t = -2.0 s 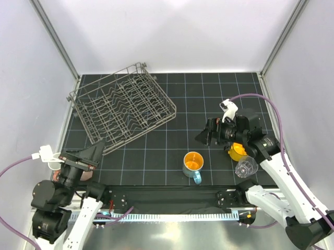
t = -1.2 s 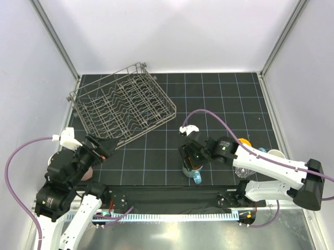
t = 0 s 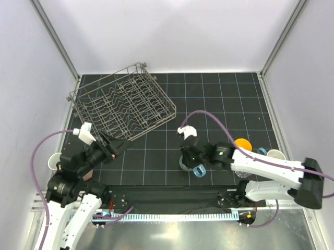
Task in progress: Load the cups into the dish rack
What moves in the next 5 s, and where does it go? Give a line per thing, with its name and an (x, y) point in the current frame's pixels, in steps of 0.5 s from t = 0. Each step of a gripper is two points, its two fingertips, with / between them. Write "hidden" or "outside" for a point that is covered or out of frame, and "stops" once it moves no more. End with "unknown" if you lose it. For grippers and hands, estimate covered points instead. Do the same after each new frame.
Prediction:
blue butterfly mug: (191, 161) (192, 118) (189, 106) (187, 108) (190, 111) (188, 113) (167, 109) (132, 80) hidden hidden hidden
robot's left gripper: (125, 148)/(132, 141) (145, 131)/(147, 126) (178, 133)/(182, 135) (185, 128)/(188, 130) (192, 126)/(194, 127) (191, 125)/(192, 125) (168, 120)/(171, 120) (133, 92)/(136, 92) (135, 83)/(137, 82) (138, 82)/(140, 81) (135, 87)/(137, 86)
robot's right gripper: (184, 161)/(185, 160) (189, 116)/(190, 115) (189, 103)/(189, 103) (189, 105)/(189, 105) (193, 108)/(192, 108) (194, 110)/(194, 110) (199, 112)/(204, 111) (205, 128)/(212, 126) (205, 131)/(212, 129) (206, 129)/(214, 127) (209, 126)/(217, 124)

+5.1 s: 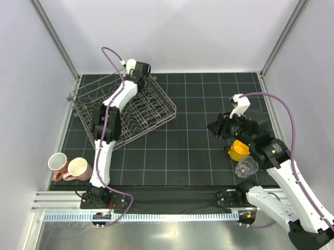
yellow mug with black handle: (240, 149) (240, 149) (240, 149) (240, 149) (240, 149) (240, 149) (240, 149) (240, 149) (239, 149) (234, 146) (205, 128)
robot's left gripper: (135, 87)/(138, 86) (137, 87)/(139, 86) (139, 85)/(141, 84) (134, 87)/(143, 82) (126, 90)/(137, 81) (132, 126)/(142, 118) (138, 142)/(145, 135) (138, 149)/(144, 143) (137, 149)/(143, 143) (134, 145)/(141, 138) (143, 137)/(147, 128)
robot's right gripper: (208, 126)/(217, 124) (208, 126)/(216, 124) (207, 126)/(216, 124) (206, 127)/(214, 125) (207, 133)/(225, 134) (213, 131)/(233, 133) (230, 128)/(247, 140) (232, 132)/(242, 144) (232, 141)/(238, 148) (232, 144)/(233, 145) (202, 127)/(203, 128)

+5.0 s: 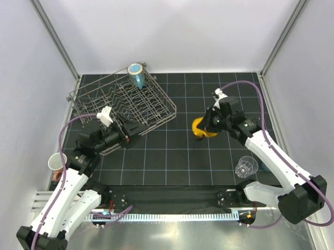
yellow mug with black handle: (204, 128) (184, 117) (180, 123) (179, 120) (158, 108) (130, 86) hidden hidden hidden hidden (126, 90)
robot's left gripper: (144, 136)/(148, 127) (170, 137)/(174, 132) (185, 138)/(189, 135) (186, 136)/(187, 135) (154, 113)/(155, 112) (133, 99)/(134, 99) (131, 96)/(132, 95) (132, 101)/(133, 101) (130, 97)/(131, 97) (128, 98)/(135, 93) (128, 98)/(138, 88)
robot's right gripper: (199, 126)/(200, 126) (180, 117)/(181, 117) (180, 126)/(180, 126) (181, 127)/(182, 125) (189, 124)/(199, 121) (200, 130)/(212, 127) (205, 133)/(217, 131) (207, 135)/(220, 134) (207, 136)/(220, 135) (206, 136)/(219, 136) (209, 137)/(224, 141)

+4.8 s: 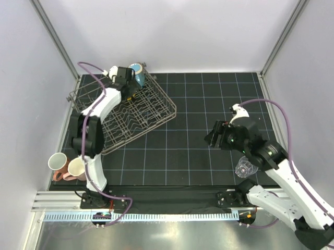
clear glass tumbler: (246, 167) (246, 167) (246, 167) (246, 167) (247, 166) (222, 141) (186, 115) (174, 112) (166, 116) (166, 113) (167, 113)
robot's left gripper: (128, 97)/(137, 88) (140, 120)/(149, 112) (143, 136)/(151, 127) (145, 137)/(152, 129) (144, 137)/(152, 129) (147, 131)/(154, 122) (155, 119)/(157, 109) (159, 118)/(158, 108) (161, 116)/(159, 107) stops
robot's right gripper: (206, 138)/(220, 140) (216, 132)/(230, 136) (237, 139)/(250, 148) (238, 155)/(247, 163) (240, 161)/(241, 162) (217, 134)/(217, 135) (187, 114)/(187, 114) (177, 112)/(177, 112) (168, 117)/(168, 117) stops

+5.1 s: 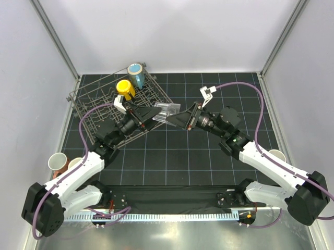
clear glass tumbler: (167, 113) (162, 110) (152, 100) hidden hidden hidden hidden (146, 92) stops
robot's left gripper: (162, 115)/(161, 108) (153, 111)/(157, 106) (142, 100)/(154, 97) (141, 93)/(153, 92) (140, 89)/(151, 87) (141, 91)/(152, 89) (138, 93)/(153, 90) (130, 84)/(147, 78) (137, 119)/(150, 112) (137, 125)/(149, 119) (136, 130)/(148, 125)
robot's right gripper: (167, 117)/(169, 116) (172, 122)/(178, 120) (201, 121)/(213, 120) (216, 123)/(230, 123) (220, 123)/(233, 124) (221, 124)/(234, 124) (213, 127)/(226, 127) (218, 126)/(233, 128) (250, 126)/(266, 133) (264, 138)/(275, 150) (271, 148)/(277, 160)

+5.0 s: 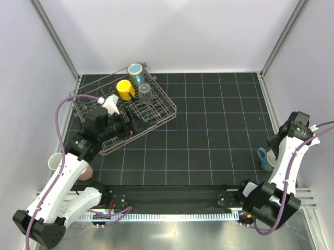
blue mug with red flower: (271, 160) (271, 160) (271, 160) (246, 141) (205, 110) (190, 107) (183, 110) (182, 109) (183, 110) (182, 109) (181, 112)
robot's left gripper: (136, 129)/(148, 124) (137, 130)/(148, 125) (138, 130)/(149, 125) (150, 128)/(159, 120) (173, 129)/(178, 119) (180, 126)/(183, 118) (181, 121)/(180, 114) (182, 117)/(182, 117) (184, 119)/(183, 118) (182, 120)/(182, 119) (185, 123)/(185, 120)
robot's right gripper: (271, 148)/(277, 160) (271, 147)/(276, 158) (268, 153)/(270, 157) (249, 132)/(249, 133) (203, 104)/(203, 104) (191, 105)/(191, 105) (182, 113)/(182, 113) (182, 112)/(182, 112) (181, 113)/(182, 111) (181, 113)/(181, 112) (180, 114)/(180, 114)

